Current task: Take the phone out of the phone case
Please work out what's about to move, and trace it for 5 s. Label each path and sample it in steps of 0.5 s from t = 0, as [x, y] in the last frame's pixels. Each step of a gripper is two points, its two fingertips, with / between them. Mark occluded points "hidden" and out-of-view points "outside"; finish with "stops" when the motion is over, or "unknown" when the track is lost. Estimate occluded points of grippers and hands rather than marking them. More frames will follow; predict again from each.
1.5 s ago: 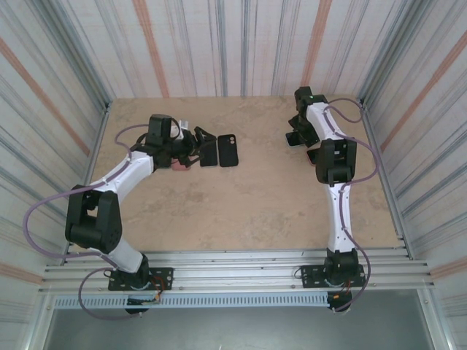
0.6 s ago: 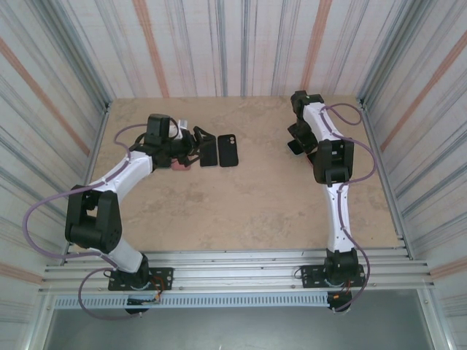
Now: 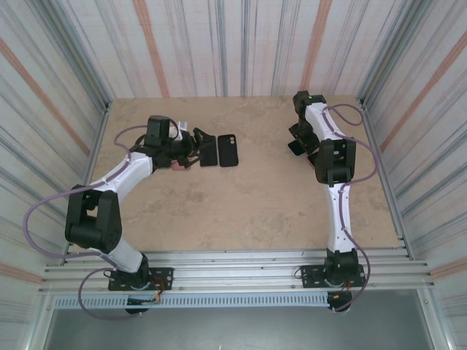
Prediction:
black-screened phone with purple edge: [305, 142] [307, 143] [308, 144] [302, 139] [287, 141] [264, 148] [253, 146] [249, 148] [247, 148] [247, 146] [244, 135]
light blue phone case: [305, 142] [307, 143] [308, 144] [302, 139] [287, 141] [264, 148] [253, 146] [249, 148] [247, 148] [247, 146] [244, 135]
robot's left gripper: [202, 156]/[214, 140] [202, 156]/[213, 140] [202, 156]/[213, 140] [202, 155]/[213, 139] [203, 148]/[214, 134] [215, 140]/[226, 129] [236, 135]/[244, 131] [241, 134]/[246, 132] [241, 134]/[244, 133] [242, 134]/[243, 133] [238, 127]/[239, 126]
robot's right gripper: [298, 140]/[310, 154] [302, 139]/[313, 153] [302, 140]/[312, 152] [296, 135]/[308, 146] [280, 137]/[296, 145] [256, 149]/[273, 151] [244, 148]/[260, 147] [240, 151]/[255, 148] [238, 151]/[253, 148] [238, 150]/[253, 147] [240, 146]/[257, 143]

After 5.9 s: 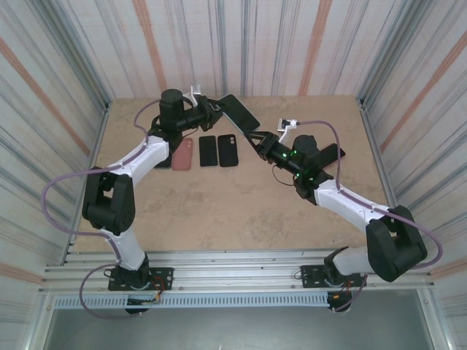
black-screened phone with purple edge: [239, 114] [240, 112] [242, 111] [243, 108] [243, 106] [233, 114] [227, 125] [223, 130] stops
light blue phone case: [239, 114] [240, 112] [242, 111] [243, 108] [243, 106] [233, 114] [227, 125] [223, 130] stops
robot's left gripper: [229, 106]/[229, 105] [230, 104]/[230, 103] [230, 103]/[230, 101] [231, 100]/[231, 98] [231, 99]/[231, 97] [226, 101]/[226, 101] [221, 113]/[221, 114] [219, 117]/[219, 118] stops
robot's right gripper: [245, 133]/[248, 137] [244, 132]/[245, 135] [244, 130]/[244, 131] [246, 128]/[247, 128] [250, 131]/[253, 131] [250, 139]/[256, 136] [240, 154]/[243, 147] [235, 158]/[236, 154] [235, 158]/[236, 156] [236, 156]/[237, 153] [237, 153]/[238, 151]

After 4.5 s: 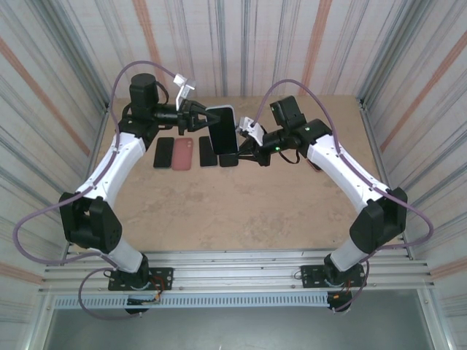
black-screened phone with purple edge: [223, 131] [222, 130] [222, 129] [223, 127] [225, 126] [228, 122] [227, 110] [228, 105] [229, 106] [231, 104] [233, 103]
light blue phone case: [223, 131] [222, 130] [222, 129] [223, 127] [225, 126] [228, 122] [227, 110] [228, 105] [229, 106] [231, 104] [233, 103]
robot's left gripper: [220, 118]/[219, 119] [219, 117]/[219, 119] [220, 117]/[220, 118] [221, 114]/[220, 115] [221, 114]/[221, 116] [223, 109]/[223, 109] [218, 98]/[218, 97] [217, 94]/[217, 92] [218, 95]/[218, 93] [219, 96]/[219, 94] [221, 101]/[220, 95]
robot's right gripper: [236, 156]/[236, 154] [237, 154]/[237, 152] [237, 150]/[237, 148] [236, 149]/[236, 147] [234, 148]/[235, 145] [236, 139]/[237, 135] [240, 128]/[242, 127] [239, 121]/[241, 122] stops

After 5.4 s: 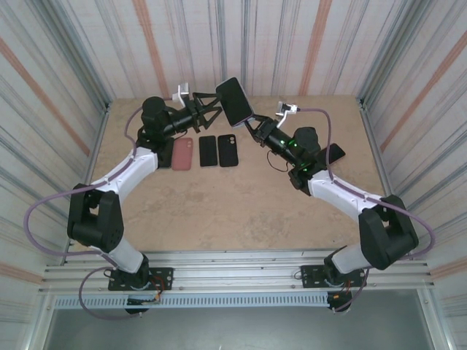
black-screened phone with purple edge: [235, 102] [242, 93] [242, 90] [241, 88] [242, 88] [242, 88] [241, 88] [239, 88] stops
light blue phone case: [235, 102] [242, 94] [242, 91] [242, 89] [242, 89] [242, 89] [241, 89] [240, 89] stops
robot's left gripper: [221, 108]/[220, 97] [218, 111]/[217, 97] [238, 118]/[236, 103] [241, 116]/[238, 104] [240, 115]/[237, 104] [240, 113]/[237, 103] [240, 114]/[238, 105] [240, 114]/[238, 105] [238, 114]/[236, 105] [236, 114]/[234, 104] [234, 105]/[232, 97]
robot's right gripper: [242, 114]/[242, 115] [248, 106]/[248, 106] [246, 104]/[246, 105] [244, 104]/[245, 105] [245, 103]/[246, 104] [244, 105]/[245, 105] [244, 103]/[245, 103] [243, 104]/[243, 105] stops

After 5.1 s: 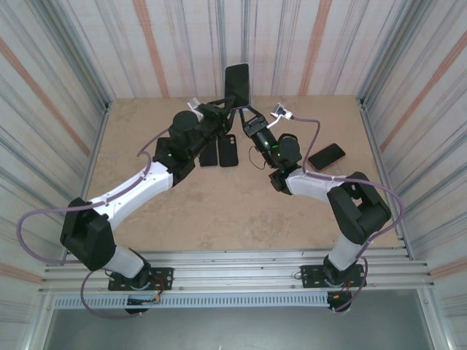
black-screened phone with purple edge: [237, 86] [237, 85] [243, 100] [250, 119] [255, 137] [256, 144] [254, 144] [253, 147] stops
light blue phone case: [237, 87] [237, 89] [255, 101] [278, 114] [288, 128] [289, 135] [287, 138] [284, 141] [282, 143] [278, 144] [271, 145]
robot's left gripper: [234, 104]/[232, 97] [234, 98]/[233, 96] [238, 107]/[238, 105] [246, 125]/[246, 124] [253, 146]/[254, 145] [254, 154]/[254, 152] [253, 150]/[253, 149] [251, 161]/[252, 156] [251, 163]/[253, 155] [250, 165]/[252, 154] [248, 166]/[251, 154]
robot's right gripper: [240, 103]/[240, 103] [240, 105]/[240, 105] [256, 112]/[257, 113] [285, 124]/[286, 125] [289, 140]/[290, 141] [289, 147]/[290, 148] [289, 147]/[290, 148] [286, 151]/[287, 152] [284, 152]/[284, 153] [277, 152]/[278, 154] [274, 152]/[275, 153]

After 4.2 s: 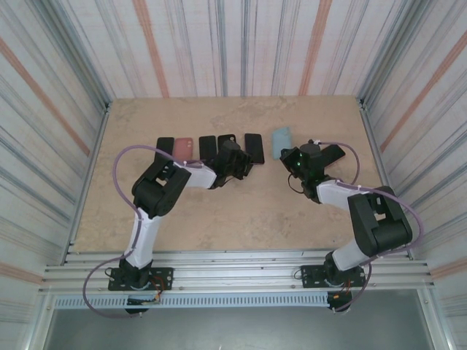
light blue phone case: [282, 143] [275, 144] [272, 146] stops
black phone in pink case: [326, 157] [326, 157] [326, 157] [326, 157] [326, 157] [326, 157] [326, 157] [326, 157] [326, 156] [325, 155] [315, 158]
robot's left gripper: [251, 164]/[253, 155] [249, 165]/[252, 153] [248, 166]/[251, 154] [248, 163]/[251, 151] [248, 159]/[252, 145] [248, 156]/[255, 137] [250, 158]/[258, 137] stops
robot's right gripper: [283, 151]/[284, 152] [276, 152]/[276, 153] [274, 152]/[275, 153] [272, 150]/[277, 159] [273, 152]/[283, 167] [302, 146]/[319, 163] [323, 158]/[340, 175] [317, 152]/[334, 168] [315, 151]/[332, 163] [317, 152]/[331, 162] [315, 157]/[329, 167]

